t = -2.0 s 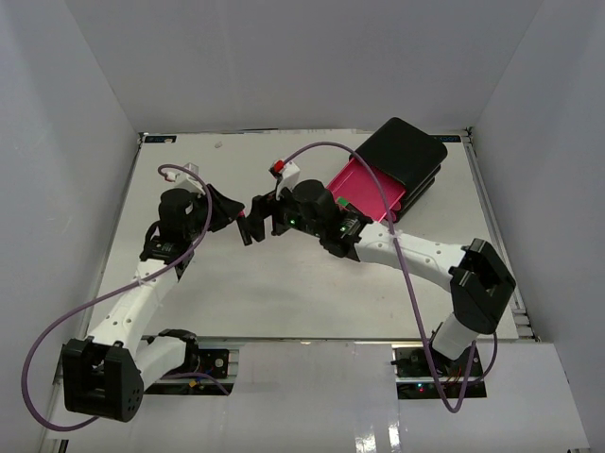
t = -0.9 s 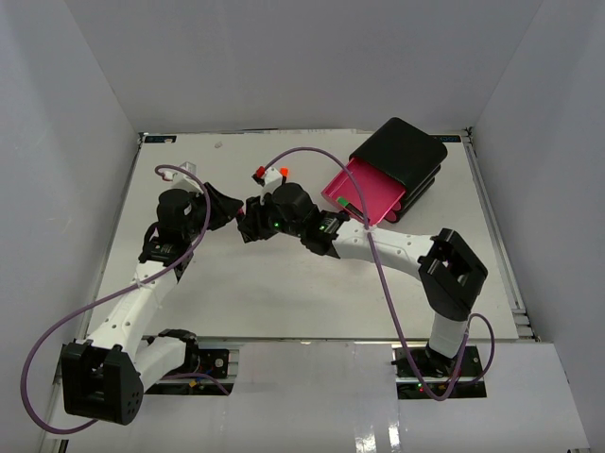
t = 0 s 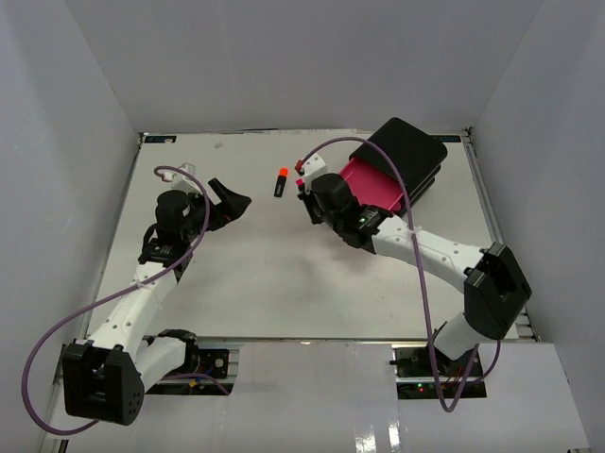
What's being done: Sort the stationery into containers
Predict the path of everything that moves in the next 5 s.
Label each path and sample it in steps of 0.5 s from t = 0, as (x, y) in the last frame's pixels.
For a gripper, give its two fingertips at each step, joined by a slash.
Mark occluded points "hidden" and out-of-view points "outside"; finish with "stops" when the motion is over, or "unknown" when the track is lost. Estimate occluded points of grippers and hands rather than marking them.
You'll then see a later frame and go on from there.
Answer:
pink-capped highlighter: (306, 196) hidden (358, 201) stops
orange-capped highlighter: (281, 182) (281, 182) (281, 182) (281, 182) (281, 182) (281, 182) (281, 182) (281, 188) (275, 199) (265, 210) (264, 208)
robot's left gripper: (228, 208)/(249, 199) (231, 222)/(253, 211) (236, 228)/(258, 218) (245, 195)/(271, 189) (266, 174)/(291, 173) (271, 175)/(291, 176) (276, 172)/(287, 173) (276, 181)/(285, 181) (272, 183)/(281, 181) (260, 192)/(268, 190) (260, 191)/(269, 189)
robot's right gripper: (308, 201)/(311, 200) (367, 183)/(370, 181) (362, 193)/(376, 183) (374, 194)/(406, 183) (369, 204)/(399, 194) (363, 207)/(392, 196) (362, 208)/(391, 197) (345, 220)/(371, 207) (301, 234)/(326, 222) (264, 223)/(290, 212) (258, 219)/(277, 211)

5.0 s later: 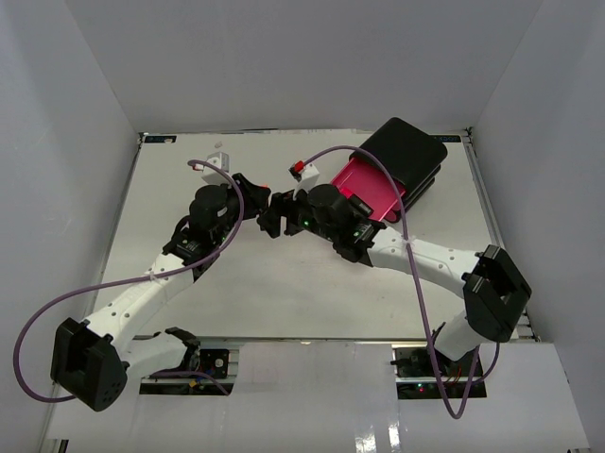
orange-capped highlighter: (264, 208) (266, 208) (286, 205) (318, 203) hidden (363, 193) stops
robot's left gripper: (260, 191)/(269, 189) (262, 191)/(270, 189) (253, 192)/(278, 187) (239, 187)/(269, 187) (242, 199)/(272, 202) (245, 199)/(275, 203) (242, 198)/(272, 201) stops
robot's right gripper: (258, 219)/(278, 211) (262, 213)/(267, 211) (276, 217)/(280, 216) (348, 195)/(352, 193) (368, 189)/(373, 186) (365, 183)/(383, 173) (330, 226)/(347, 214) (325, 231)/(342, 230) (330, 219)/(343, 222) stops

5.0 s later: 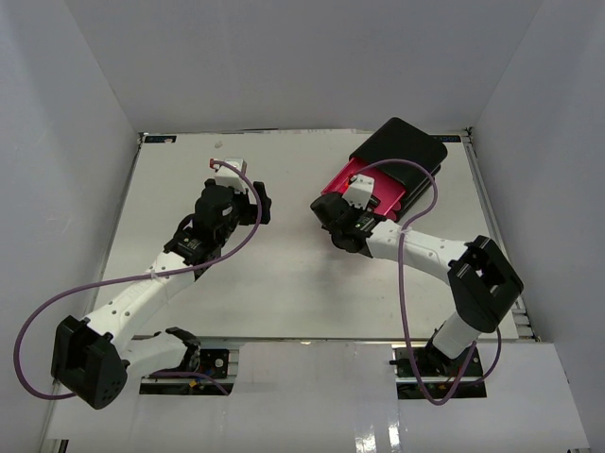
orange-capped highlighter: (365, 193) (365, 193) (369, 188) (375, 180) hidden hidden hidden hidden hidden hidden hidden
pink drawer with black knob: (365, 190) (365, 190) (371, 184) (380, 175) (393, 162) stops
robot's left gripper: (239, 196)/(269, 199) (239, 196)/(269, 199) (239, 196)/(269, 199) (239, 196)/(270, 199) (240, 196)/(271, 200) (241, 196)/(271, 200) (240, 196)/(271, 200) (212, 196)/(246, 200) (175, 235)/(209, 234) (179, 245)/(211, 241) (181, 244)/(212, 240)
robot's right gripper: (334, 217)/(348, 221) (336, 217)/(346, 220) (343, 208)/(352, 211) (355, 200)/(363, 203) (367, 190)/(375, 193) (371, 182)/(382, 186) (376, 174)/(402, 180) (437, 196)/(476, 200) (448, 232)/(487, 234) (435, 239)/(472, 239) (433, 239)/(470, 239)

